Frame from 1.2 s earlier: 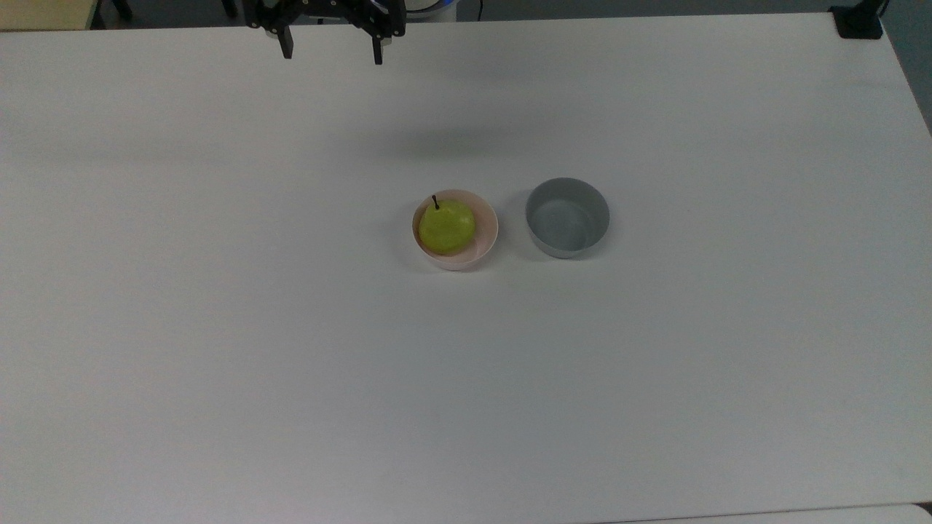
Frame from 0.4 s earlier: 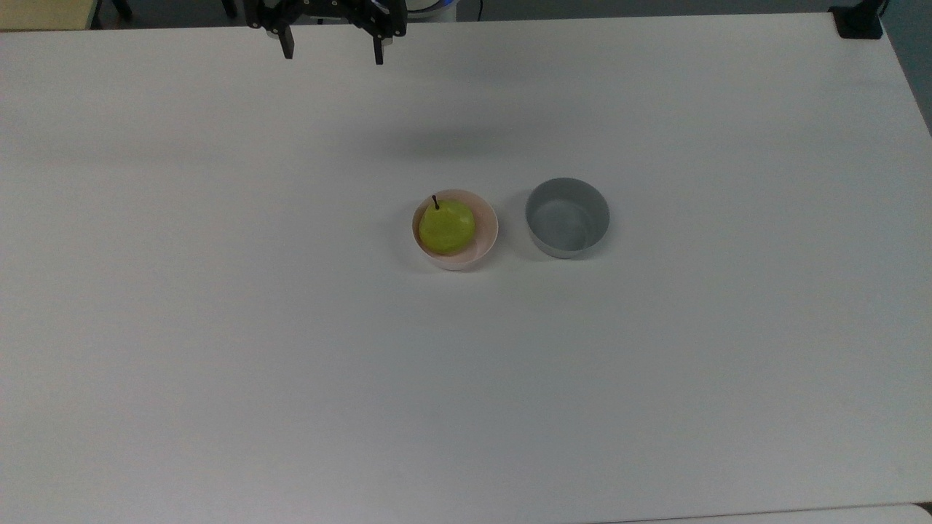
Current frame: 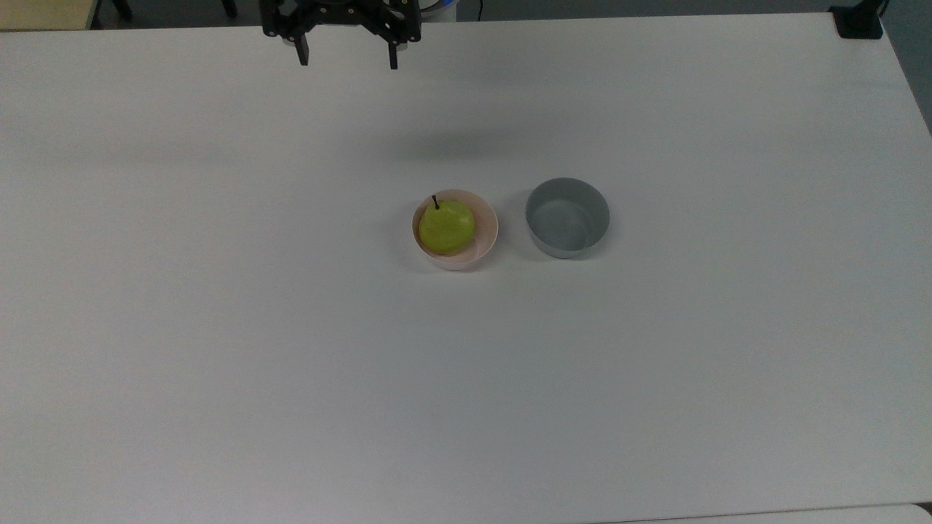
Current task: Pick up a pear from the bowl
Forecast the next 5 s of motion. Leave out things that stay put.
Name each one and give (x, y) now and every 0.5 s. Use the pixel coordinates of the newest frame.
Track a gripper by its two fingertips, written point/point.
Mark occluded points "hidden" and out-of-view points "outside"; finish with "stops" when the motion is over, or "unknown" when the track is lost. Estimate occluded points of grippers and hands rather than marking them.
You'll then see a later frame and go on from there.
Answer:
green pear: (447, 226) (447, 226) (447, 226) (447, 226) (447, 226) (447, 226) (448, 226) (449, 227) (450, 226) (443, 208) (420, 163)
gripper: (309, 60)/(390, 62) (365, 101)/(442, 97) (400, 165)/(470, 156) (415, 200)/(479, 189) (416, 214)/(476, 204) (422, 225)/(478, 215) (423, 228)/(475, 218) (425, 229)/(474, 220) (425, 229)/(475, 219) (419, 208)/(471, 200) (392, 160)/(449, 152)

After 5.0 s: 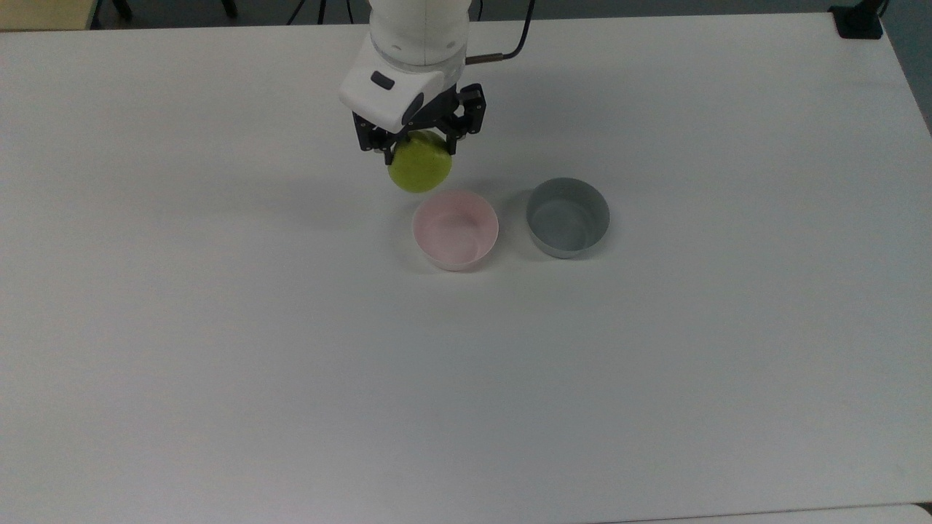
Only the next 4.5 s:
green pear: (419, 162) (364, 157) (260, 165) (234, 214) (233, 234) stops
gripper: (391, 159)/(448, 150) (337, 152)/(397, 146) (222, 157)/(283, 153) (203, 217)/(259, 215) (205, 230)/(259, 229) (202, 230)/(264, 229) (194, 227)/(262, 226) (220, 175)/(294, 174) (319, 117)/(397, 120) (331, 45)/(412, 51)

